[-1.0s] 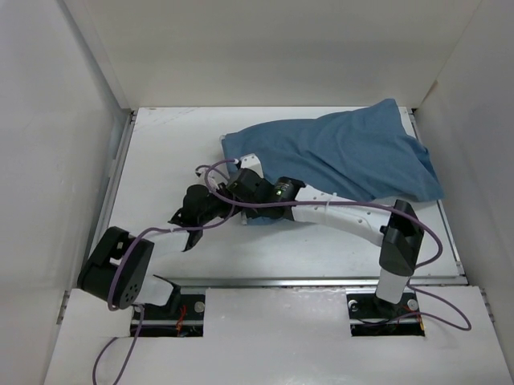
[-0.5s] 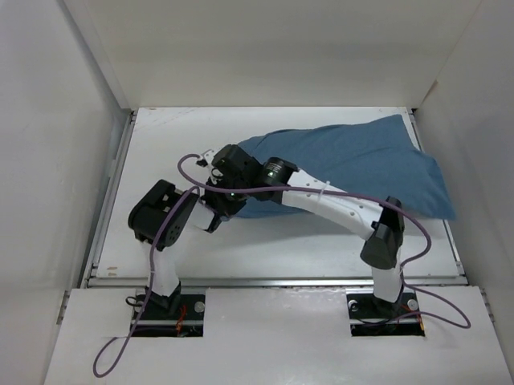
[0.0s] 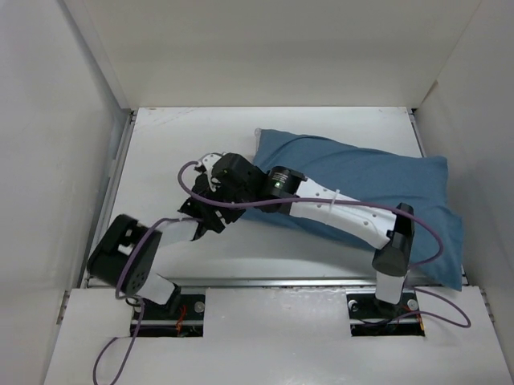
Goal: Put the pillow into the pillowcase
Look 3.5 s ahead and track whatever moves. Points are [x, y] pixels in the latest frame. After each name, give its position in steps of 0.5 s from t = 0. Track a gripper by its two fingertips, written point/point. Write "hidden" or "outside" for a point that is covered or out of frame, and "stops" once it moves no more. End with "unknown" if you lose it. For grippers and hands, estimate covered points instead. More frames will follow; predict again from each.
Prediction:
pillow in blue pillowcase: [358, 197] [350, 200] [345, 202] [345, 202] [345, 202] [345, 202] [345, 202] [317, 196]
robot's left gripper: [260, 192]/[269, 188] [205, 214]/[219, 204] [195, 183]/[219, 170] [230, 168]/[254, 165] [258, 161]/[258, 161] [234, 163]/[253, 163] [253, 172]/[253, 172] [217, 152]/[218, 152]
robot's right gripper: [205, 226]/[222, 211] [225, 204]/[253, 188] [299, 164]/[328, 170] [348, 154]/[376, 168] [354, 156]/[382, 171] stops

